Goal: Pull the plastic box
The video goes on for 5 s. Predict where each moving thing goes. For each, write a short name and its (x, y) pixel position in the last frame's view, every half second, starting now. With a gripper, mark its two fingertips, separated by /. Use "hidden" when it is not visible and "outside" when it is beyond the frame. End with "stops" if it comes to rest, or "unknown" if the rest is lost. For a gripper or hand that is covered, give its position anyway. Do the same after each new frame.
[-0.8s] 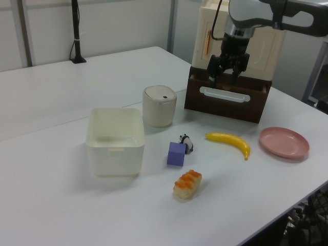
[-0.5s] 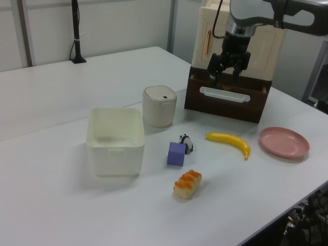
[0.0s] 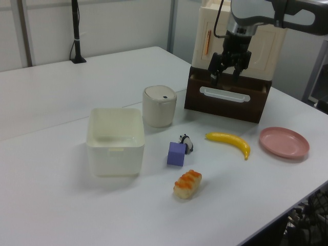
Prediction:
cream rectangular plastic box: (116, 141) (116, 141) (116, 141) (116, 141) (116, 141) (116, 141) (116, 141) (116, 141) (122, 142) (135, 143) (142, 143)
gripper: (234, 81)/(214, 85) (234, 82)/(215, 86) (232, 86)/(213, 90) (221, 83)/(203, 88) (185, 85)/(181, 96) (142, 94)/(140, 110) (130, 115)/(130, 132) (133, 128)/(134, 144) (142, 132)/(143, 148) (157, 134)/(158, 149) (164, 133)/(166, 148)

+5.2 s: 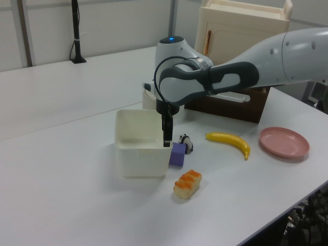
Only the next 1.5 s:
gripper: (166, 130)/(166, 146) (189, 110)/(180, 123) (228, 84)/(209, 91) (236, 86)/(215, 90)

